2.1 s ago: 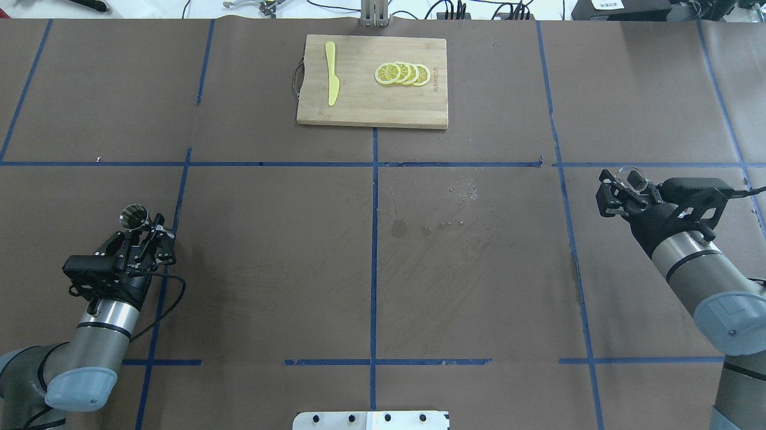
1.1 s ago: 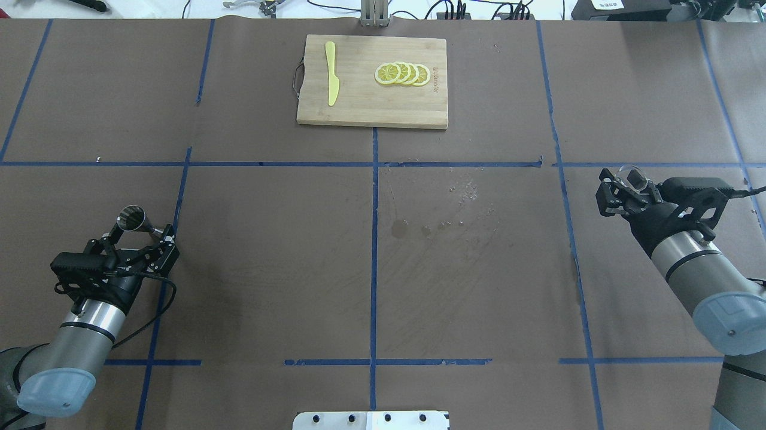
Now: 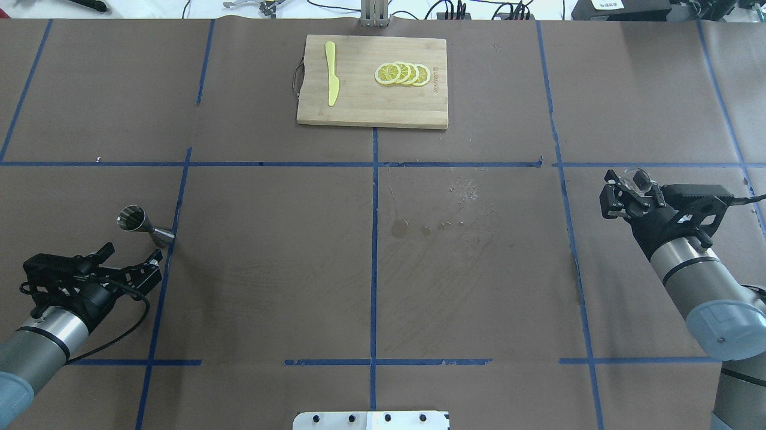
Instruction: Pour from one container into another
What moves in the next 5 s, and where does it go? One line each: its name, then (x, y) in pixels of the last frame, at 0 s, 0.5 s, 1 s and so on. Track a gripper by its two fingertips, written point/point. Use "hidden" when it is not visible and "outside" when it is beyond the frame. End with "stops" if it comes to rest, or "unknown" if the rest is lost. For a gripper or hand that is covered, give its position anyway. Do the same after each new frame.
small clear glass cup: (627, 183) (627, 193) (613, 213) (592, 233) stops
robot's left gripper: (120, 254)/(163, 261) (126, 278)/(169, 289) (119, 276)/(164, 291) (101, 255)/(148, 272) (99, 252)/(146, 269) (98, 250)/(145, 267) (99, 249)/(146, 266) (98, 247)/(145, 264) (101, 244)/(148, 260) (102, 243)/(149, 259) (107, 241)/(153, 257)
robot's right gripper: (608, 175)/(634, 175) (610, 180)/(635, 182) (598, 203)/(622, 205) (571, 223)/(594, 224) (568, 223)/(592, 223) (572, 224)/(596, 224) (569, 226)/(604, 225) (564, 228)/(608, 228) (571, 233)/(615, 231) (577, 248)/(621, 245) (584, 273)/(631, 268)

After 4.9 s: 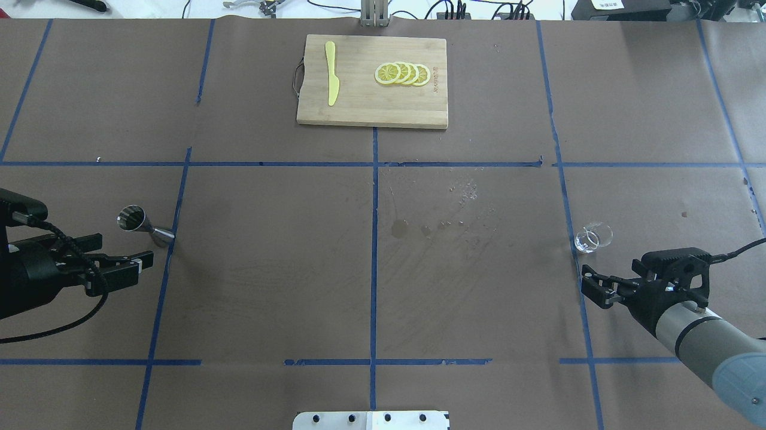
robot's left gripper: (105, 241)/(152, 258) (108, 242)/(154, 259) (87, 231)/(135, 251) (40, 190)/(90, 218) outside/(16, 156) outside outside outside outside outside outside
robot's right gripper: (583, 268)/(629, 263) (601, 287)/(651, 285) (651, 275)/(707, 272) (721, 250)/outside outside outside outside outside outside outside outside

